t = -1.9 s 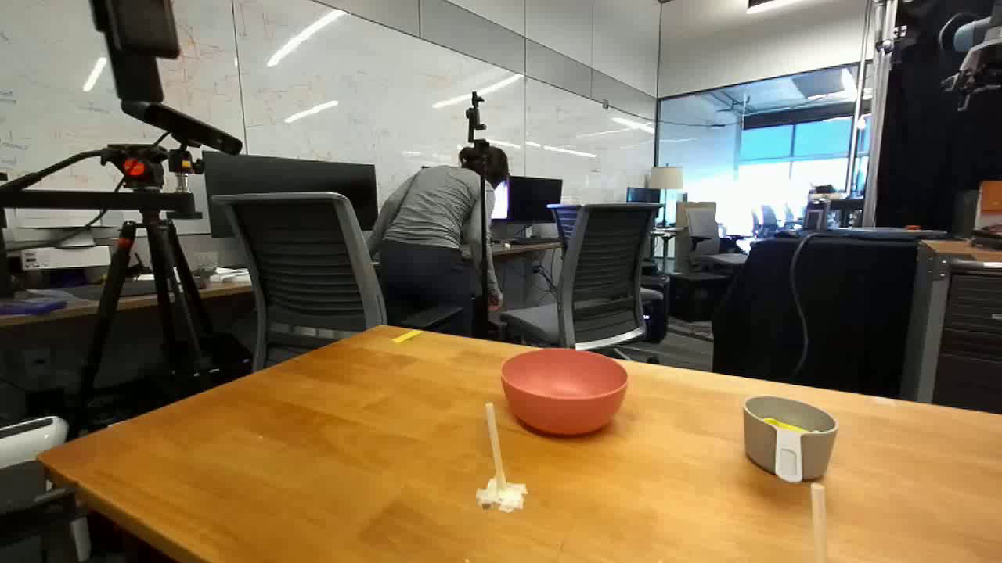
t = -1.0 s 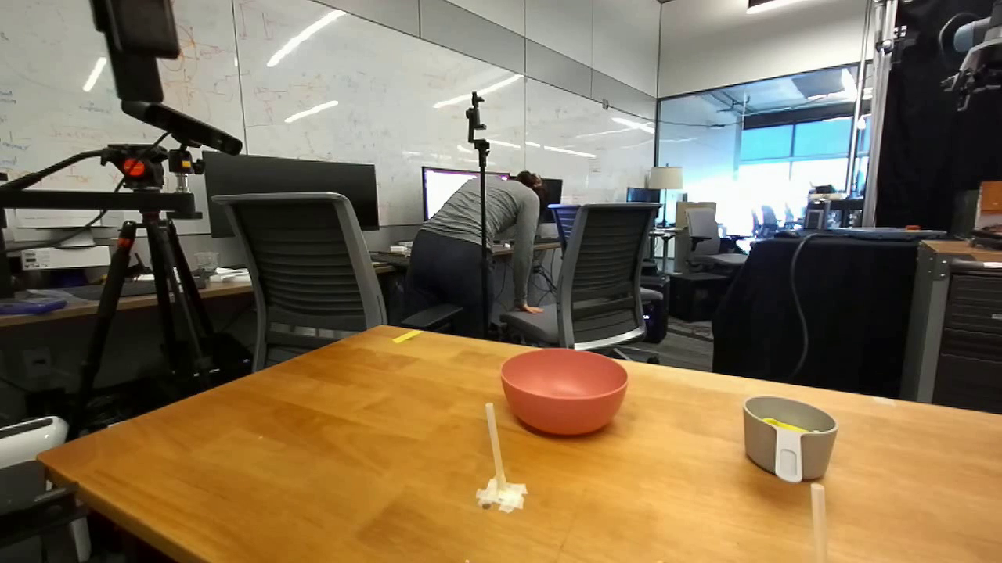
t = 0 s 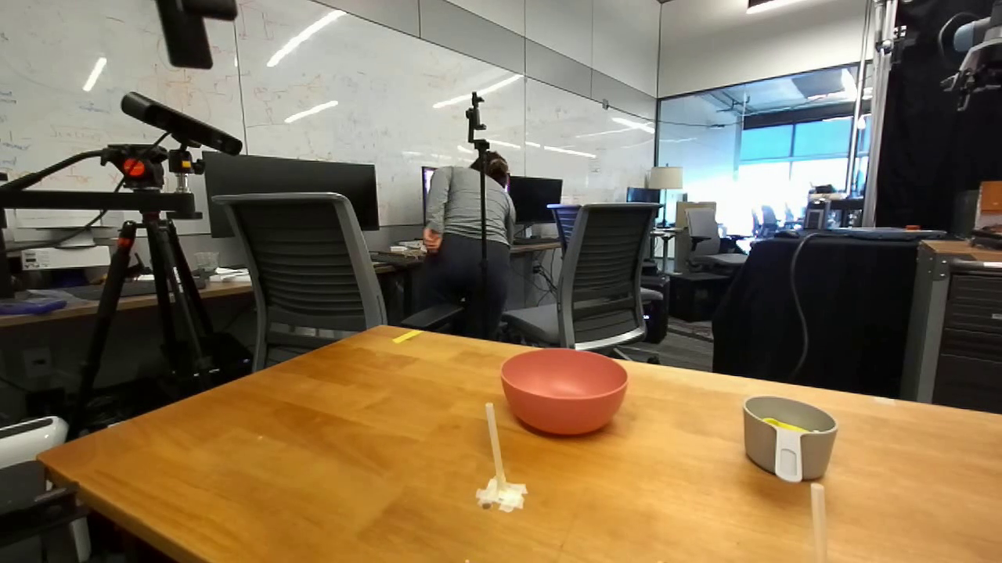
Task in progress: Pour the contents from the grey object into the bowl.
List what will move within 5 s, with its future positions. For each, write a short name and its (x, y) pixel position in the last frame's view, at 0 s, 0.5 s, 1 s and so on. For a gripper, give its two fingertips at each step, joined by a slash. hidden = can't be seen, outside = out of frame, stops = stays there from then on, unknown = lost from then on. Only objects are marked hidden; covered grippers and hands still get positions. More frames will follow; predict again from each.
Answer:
gripper: (215, 10)/(197, 63) outside/(342, 19) outside/(453, 13) outside/(548, 2) outside/(625, 11) (773, 28)/(677, 62) (812, 114)/(711, 132) (839, 197)/(734, 199) (838, 284)/(737, 269) (833, 364)/(728, 335) (830, 400)/(719, 367)

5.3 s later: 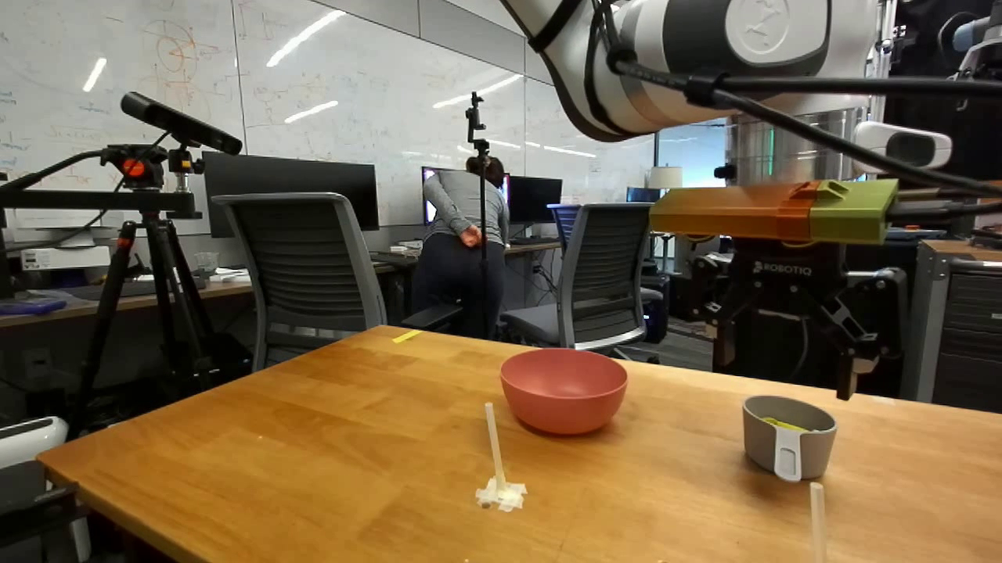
gripper: (845, 397)/(731, 366) (864, 425)/(750, 393) (858, 476)/(746, 438) (831, 470)/(727, 436) (820, 454)/(718, 423) (830, 456)/(724, 423) (850, 477)/(733, 437) (858, 486)/(738, 444) (860, 488)/(741, 446) (856, 491)/(742, 450) (809, 488)/(760, 470)

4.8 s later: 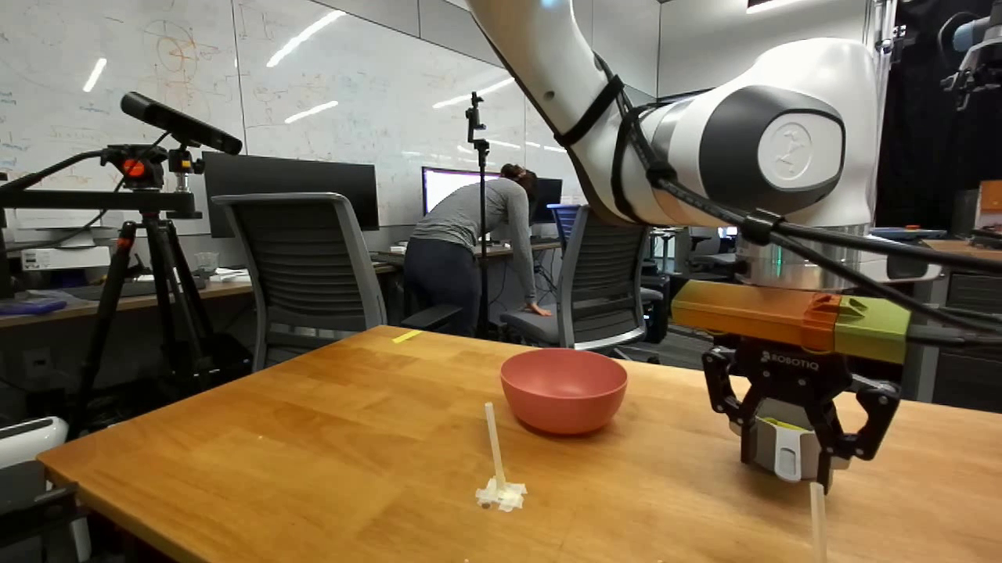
grey measuring cup: (789, 438) (808, 442) (802, 436) (791, 428) (722, 424) (657, 413) (615, 380) (604, 366) (592, 357) (573, 372) (572, 347)
red bowl: (564, 391) (564, 391) (564, 391) (564, 391) (564, 391) (558, 390) (535, 386) stops
gripper: (826, 491)/(752, 463) (796, 484)/(769, 474) (796, 481)/(769, 471) (779, 463)/(754, 454) (710, 466)/(688, 460) (636, 443)/(616, 439) (586, 399)/(567, 396) (579, 385)/(560, 385) (561, 372)/(544, 374) (542, 392)/(527, 396) (538, 362)/(525, 366)

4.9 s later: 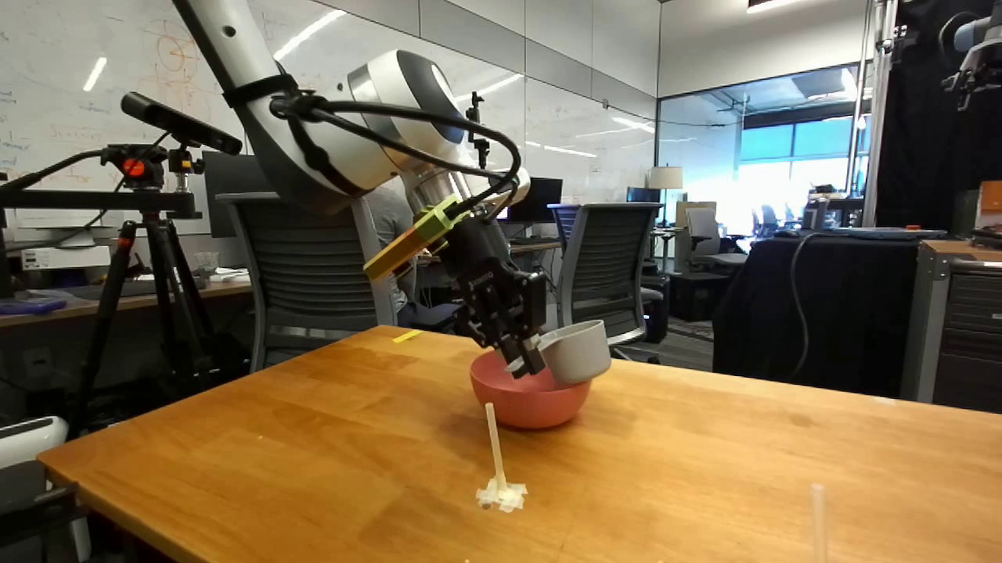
grey measuring cup: (570, 353) (589, 304) (603, 316) (603, 335) (599, 349) (608, 344) (614, 339) (607, 337) (598, 336) (591, 336) (586, 329)
gripper: (537, 371)/(524, 374) (557, 321)/(545, 327) (572, 331)/(561, 339) (568, 367)/(557, 376) (558, 373)/(548, 384) (562, 366)/(553, 378) (581, 364)/(574, 378) (579, 357)/(573, 371) (565, 365)/(560, 380) (559, 364)/(555, 379) (557, 356)/(554, 372)

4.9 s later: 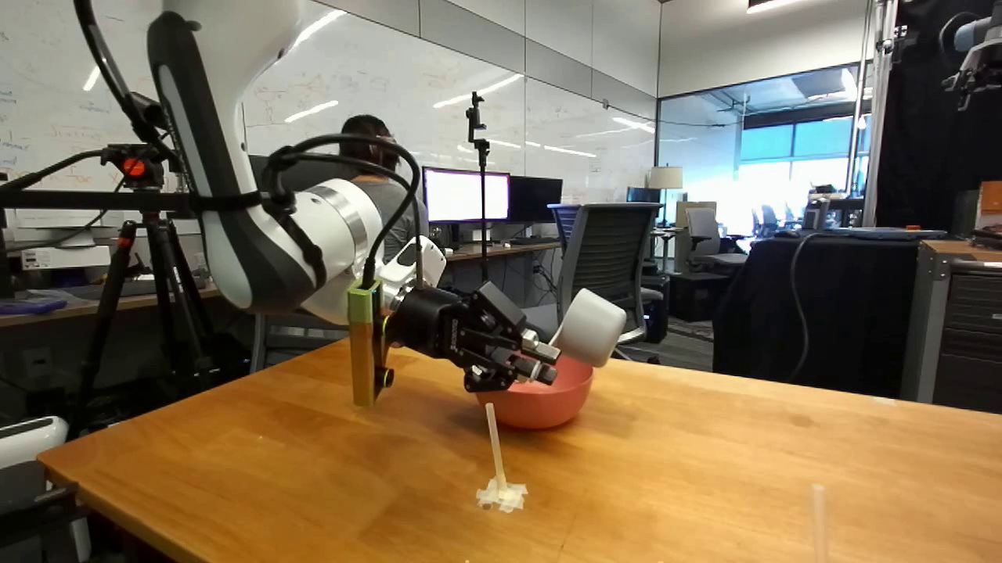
grey measuring cup: (586, 330) (589, 325) (591, 324) (585, 328) (586, 321) (587, 310) (584, 301) (580, 292) (578, 279) (578, 271) (578, 266)
gripper: (557, 357)/(553, 373) (561, 351)/(559, 368) (564, 349)/(563, 367) (556, 356)/(556, 374) (560, 346)/(561, 364) (566, 328)/(568, 346) (558, 323)/(562, 342) (557, 309)/(563, 328) (558, 290)/(565, 308) (558, 282)/(566, 300) (558, 269)/(568, 287)

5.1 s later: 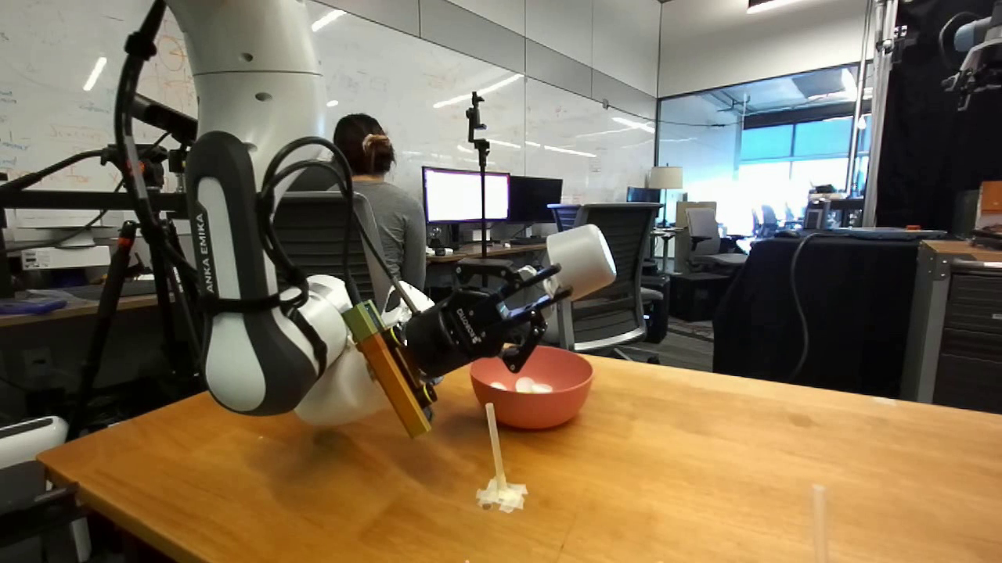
grey measuring cup: (578, 264) (583, 270) (620, 260) (647, 284) (672, 311) (673, 332) (675, 353) (600, 366) (616, 323) (696, 295) (744, 286)
gripper: (558, 269)/(567, 287) (562, 278)/(571, 296) (601, 271)/(608, 290) (622, 286)/(623, 307) (644, 332)/(635, 352) (671, 322)/(648, 337) (624, 384)/(597, 386) (528, 402)/(507, 395) (566, 332)/(543, 324) (656, 302)/(631, 295) (693, 333)/(671, 325)

